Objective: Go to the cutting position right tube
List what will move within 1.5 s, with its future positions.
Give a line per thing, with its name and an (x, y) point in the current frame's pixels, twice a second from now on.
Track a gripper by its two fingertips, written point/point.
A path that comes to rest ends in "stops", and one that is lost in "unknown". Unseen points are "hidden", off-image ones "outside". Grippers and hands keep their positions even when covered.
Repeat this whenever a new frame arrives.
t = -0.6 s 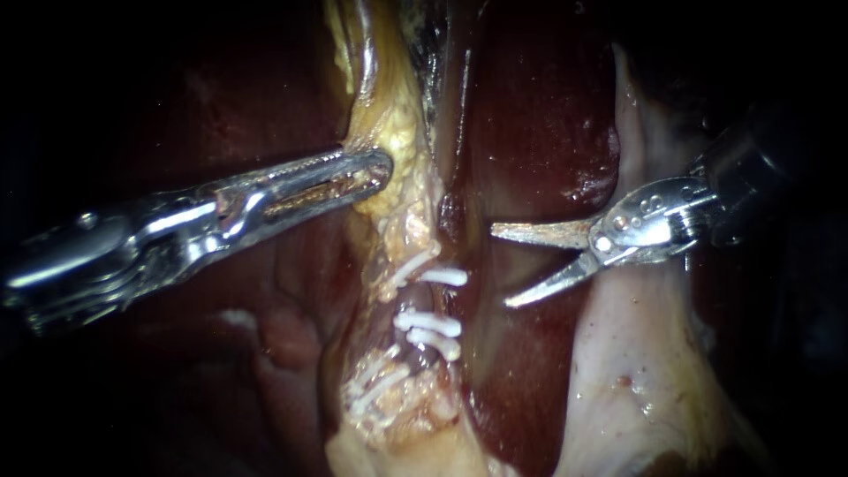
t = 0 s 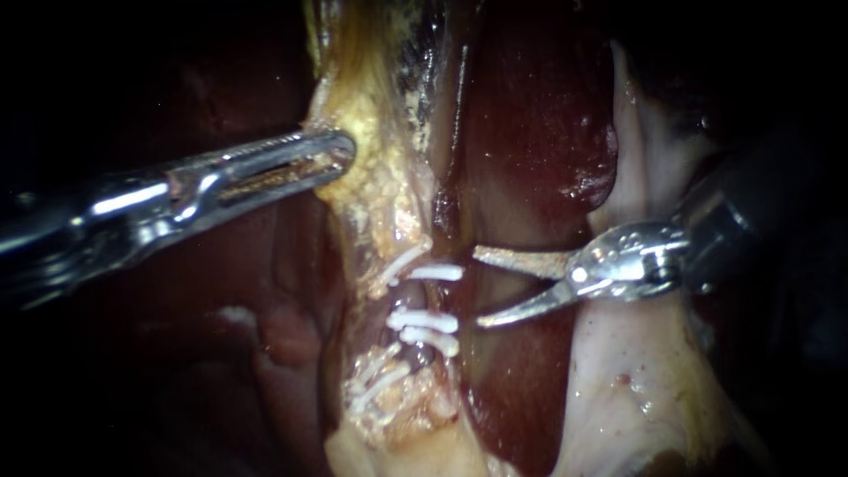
yellowish gallbladder: (374, 129) (342, 126) (331, 126) (331, 126)
left gripper: (354, 142)/(351, 158) (284, 132)/(281, 149) (263, 136)/(260, 154) (261, 136)/(258, 154)
right gripper: (473, 252)/(478, 322) (428, 292)/(432, 351) (400, 294)/(400, 348) (379, 297)/(380, 350)

